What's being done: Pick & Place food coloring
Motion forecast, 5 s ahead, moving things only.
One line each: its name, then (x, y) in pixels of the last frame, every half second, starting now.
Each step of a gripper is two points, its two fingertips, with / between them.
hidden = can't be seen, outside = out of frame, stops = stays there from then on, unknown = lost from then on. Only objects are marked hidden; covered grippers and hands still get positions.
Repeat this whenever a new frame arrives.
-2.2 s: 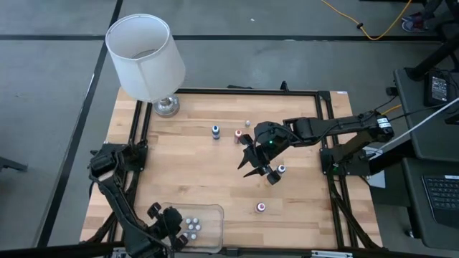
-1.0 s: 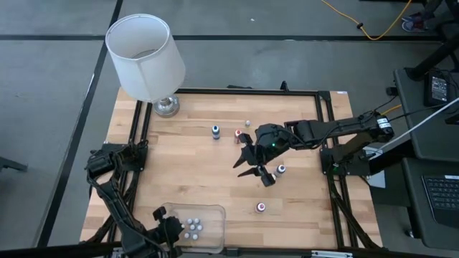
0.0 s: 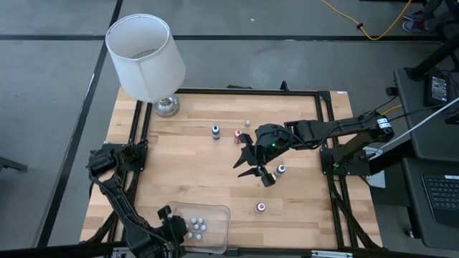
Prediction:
robot's left gripper: (186, 224)/(188, 231) (187, 217)/(189, 225) (193, 193)/(195, 201) (198, 178)/(202, 185) (201, 171)/(206, 177) (202, 168)/(207, 174) (219, 159)/(222, 165) (251, 149)/(251, 156) stops
robot's right gripper: (238, 177)/(234, 168) (238, 177)/(234, 168) (248, 165)/(246, 157) (251, 162)/(248, 151) (253, 157)/(251, 146) (252, 158)/(250, 148) (254, 135)/(254, 123) (274, 126)/(275, 114) (279, 128)/(280, 116) stops

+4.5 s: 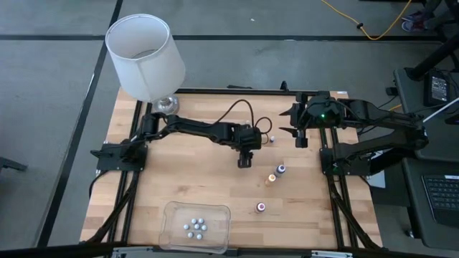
robot's left gripper: (253, 147)/(253, 155) (254, 150)/(254, 158) (254, 151)/(254, 156) (254, 153)/(255, 155) (254, 147)/(254, 150) (222, 180)/(223, 183) (216, 215)/(217, 218) (217, 218)/(218, 221) (218, 219)/(219, 222) (217, 219)/(219, 225) (211, 208)/(215, 216)
robot's right gripper: (279, 128)/(280, 116) (279, 128)/(279, 116) (279, 128)/(279, 116) (279, 128)/(280, 116) (279, 130)/(278, 118) (274, 131)/(272, 118) (265, 134)/(263, 121) stops

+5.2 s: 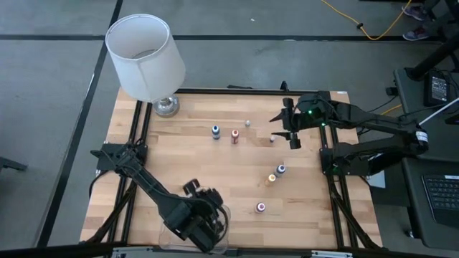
small white cap: (272, 139) (272, 139) (272, 139) (272, 139) (272, 139) (272, 138) (271, 139) (269, 139) (268, 136) (266, 134) (251, 140)
robot's left gripper: (212, 197)/(216, 205) (218, 185)/(223, 192) (218, 184)/(224, 190) (220, 180)/(225, 186) (222, 180)/(227, 186) (222, 180)/(227, 186) (222, 180)/(227, 186) (220, 178)/(226, 184) (222, 167)/(228, 173) (221, 145)/(225, 152) (233, 139)/(236, 150)
robot's right gripper: (271, 133)/(269, 122) (274, 137)/(275, 128) (279, 141)/(281, 133) (276, 142)/(279, 134) (272, 144)/(275, 136) (270, 143)/(273, 136) (270, 142)/(271, 139) (265, 141)/(266, 138) (268, 138)/(268, 135) (264, 139)/(263, 136) (246, 146)/(245, 142)

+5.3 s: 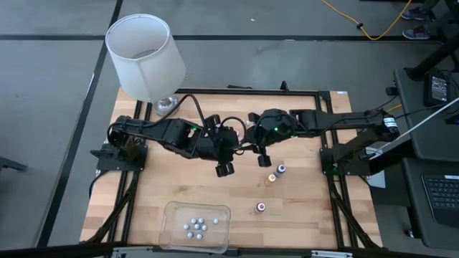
robot's left gripper: (234, 139)/(237, 151) (237, 138)/(240, 150) (238, 137)/(241, 146) (239, 144)/(240, 147) (239, 145)/(240, 148) (226, 162)/(227, 165) (215, 198)/(216, 201) (219, 232)/(220, 236) (218, 237)/(219, 240) (216, 231)/(217, 234) (216, 229)/(218, 232)
robot's right gripper: (239, 149)/(238, 145) (236, 148)/(235, 144) (236, 148)/(235, 144) (236, 148)/(235, 144) (237, 151)/(235, 144) (255, 147)/(252, 134) (265, 139)/(264, 129) (264, 142)/(262, 132) stops

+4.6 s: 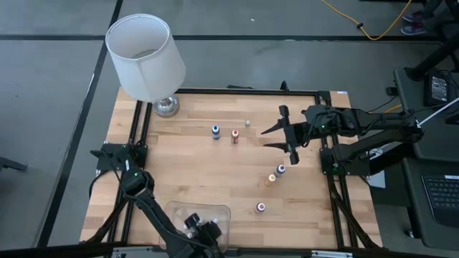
robot's left gripper: (214, 230)/(216, 232) (217, 229)/(219, 232) (214, 231)/(217, 233) (216, 227)/(218, 229) (218, 226)/(221, 228) (215, 228)/(218, 231) (213, 225)/(218, 231) (208, 217)/(213, 224) (220, 178)/(224, 184) (217, 147)/(222, 152) (214, 139)/(218, 144)
robot's right gripper: (263, 145)/(261, 135) (263, 145)/(261, 135) (263, 147)/(261, 136) (262, 148)/(259, 138) (262, 148)/(259, 138) (261, 148)/(259, 137) (261, 148)/(258, 137) (260, 147)/(258, 137) (260, 130)/(259, 120) (252, 126)/(252, 119) (252, 126)/(255, 120)

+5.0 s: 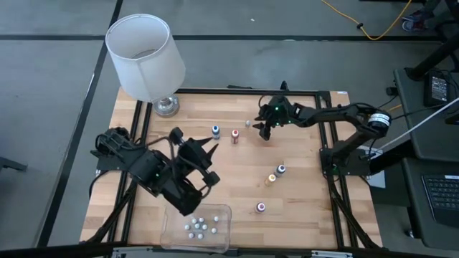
robot's left gripper: (214, 139)/(218, 144) (212, 137)/(216, 142) (212, 137)/(216, 142) (212, 135)/(216, 140) (212, 134)/(216, 140) (213, 132)/(217, 138) (213, 132)/(217, 138) (213, 132)/(217, 138) (213, 132)/(217, 138) (213, 132)/(217, 138) (214, 125)/(218, 130)

